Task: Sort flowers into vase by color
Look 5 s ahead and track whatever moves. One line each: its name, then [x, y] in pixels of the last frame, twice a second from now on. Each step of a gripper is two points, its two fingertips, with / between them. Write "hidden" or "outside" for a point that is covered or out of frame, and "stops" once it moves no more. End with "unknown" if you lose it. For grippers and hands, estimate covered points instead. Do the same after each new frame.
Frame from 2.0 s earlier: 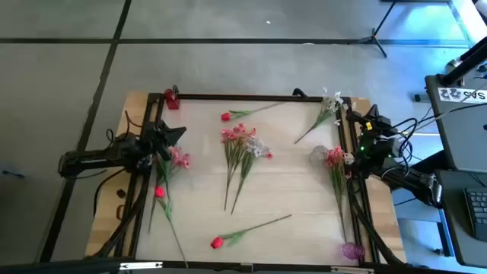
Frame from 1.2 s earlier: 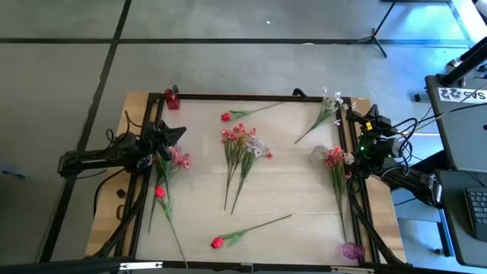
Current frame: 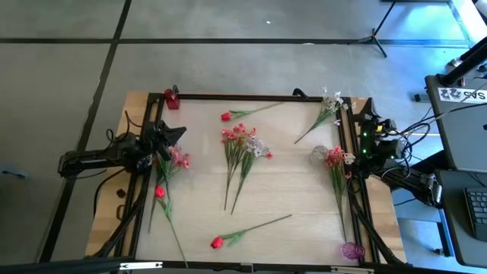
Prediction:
white flower bunch: [324, 115] [324, 115] [324, 115] [324, 115] [324, 115] [324, 114] [326, 113] [329, 113] [333, 112] [338, 107] [333, 107]
robot's right gripper: [371, 97]/[371, 97] [327, 112]/[327, 111] [305, 109]/[307, 108] [312, 103]/[324, 108] [314, 115]/[323, 122] [316, 120]/[319, 122] [307, 109]/[308, 109] [322, 118]/[323, 118] [326, 122]/[326, 121] [330, 115]/[331, 115] [329, 115]/[330, 114]

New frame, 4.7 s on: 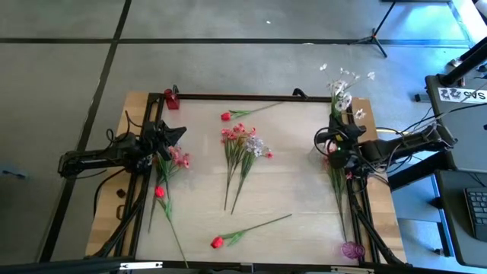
white flower bunch: [340, 105] [329, 108] [318, 110] [313, 111] [321, 119] [327, 121] [327, 121] [325, 125] [317, 135] [314, 139] [314, 138]
robot's right gripper: [332, 113]/[333, 113] [325, 116]/[327, 116] [311, 128]/[318, 125] [315, 127]/[316, 126] [320, 133]/[321, 132] [326, 130]/[327, 130] [325, 132]/[326, 131] [319, 139]/[321, 138] [318, 150]/[323, 143] [333, 180]/[337, 170] [316, 222]/[319, 212]

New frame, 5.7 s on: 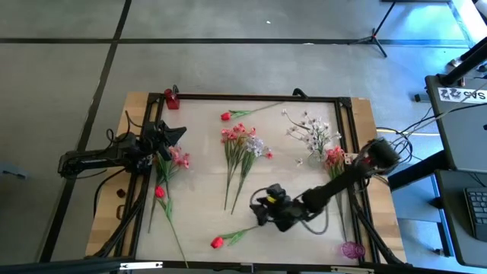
white flower bunch: [249, 162] [248, 159] [248, 155] [257, 162] [274, 176] [267, 195] [268, 199] [270, 199] [268, 196] [287, 177] [335, 151]
robot's left gripper: [186, 129]/[186, 129] [186, 129]/[186, 129] [186, 129]/[186, 129] [186, 129]/[186, 129] [186, 129]/[186, 129] [186, 129]/[186, 129] [186, 131]/[186, 131] [188, 141]/[188, 141] [188, 140]/[188, 140] [187, 145]/[187, 145] [182, 154]/[182, 154]
robot's right gripper: [248, 204]/[255, 199] [239, 167]/[248, 165] [245, 157]/[249, 156] [248, 175]/[248, 175] [289, 177]/[289, 177] [268, 196]/[268, 195] [277, 208]/[279, 196] [268, 204]/[271, 193] [269, 198]/[269, 196] [280, 177]/[280, 176] [331, 152]/[331, 151]

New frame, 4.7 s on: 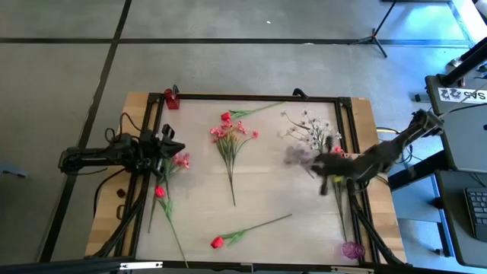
white flower bunch: [310, 161] [352, 145] [350, 137] [341, 134] [338, 132] [333, 135] stops
robot's left gripper: [184, 147]/[184, 147] [177, 160]/[177, 160] [178, 156]/[178, 156] [178, 156]/[178, 156] [178, 156]/[178, 156] [178, 157]/[178, 157] [179, 158]/[179, 159] [199, 150]/[197, 157] [206, 152]/[209, 157] [177, 181]/[183, 184] [162, 180]/[168, 180]
robot's right gripper: [299, 162]/[299, 161] [346, 143]/[346, 142] [335, 135]/[335, 135] [331, 133]/[331, 131] [329, 134]/[332, 127] [330, 132]/[335, 122] [330, 153]/[336, 141] [337, 170]/[344, 158] [331, 180]/[337, 168] [338, 194]/[339, 179] [341, 204]/[340, 188]

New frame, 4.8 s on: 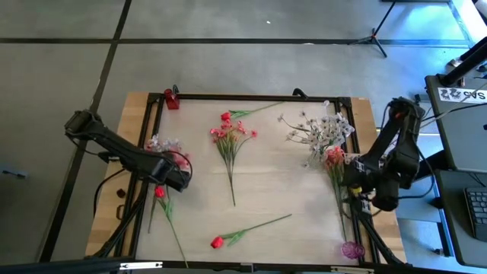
white flower bunch: [164, 162] [167, 161] [199, 155] [239, 161] [267, 190] [274, 200] [279, 210] [298, 203] [342, 173] [350, 153] [347, 147]
pink flower bunch: [167, 173] [169, 172] [191, 170] [188, 163] stops
robot's left gripper: [164, 180]/[171, 181] [169, 179]/[173, 179] [202, 171]/[203, 172] [246, 178]/[246, 178] [277, 198]/[277, 199] [282, 210]/[282, 211] [283, 210]/[283, 211] [274, 206]/[275, 214] [270, 207]/[272, 216] [271, 205]/[272, 214] [271, 204]/[273, 212]
robot's right gripper: [341, 201]/[340, 186] [340, 208]/[339, 192] [336, 212]/[335, 195] [328, 219]/[325, 202] [298, 214]/[300, 197] [280, 212]/[281, 193] [272, 216]/[271, 207] [290, 202]/[290, 201] [331, 162]/[331, 162] [333, 146]/[333, 146] [332, 145]/[332, 145]

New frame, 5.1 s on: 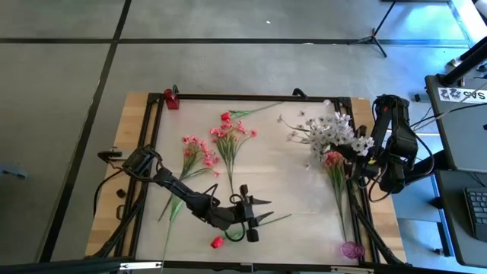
white flower bunch: [312, 139] [320, 135] [327, 135] [323, 140] stops
white flower bunch: [346, 146] [342, 142] [337, 143] [331, 158] [332, 156] [332, 157] [332, 159] [328, 161] [328, 163] stops
robot's left gripper: [271, 204]/[273, 212] [264, 202]/[266, 210] [258, 193]/[260, 201] [250, 192]/[252, 199] [245, 194]/[247, 201] [242, 185]/[245, 191] [237, 180]/[240, 187] [230, 190]/[233, 197] [230, 187]/[233, 194] stops
robot's right gripper: [332, 145]/[332, 145] [329, 143]/[329, 142] [321, 150]/[323, 147] [317, 166]/[320, 155] [325, 163]/[326, 155] [337, 173]/[339, 166] [342, 193]/[346, 186] [344, 207]/[349, 199] [334, 199]/[343, 185] [347, 218]/[349, 201] [335, 205]/[347, 195]

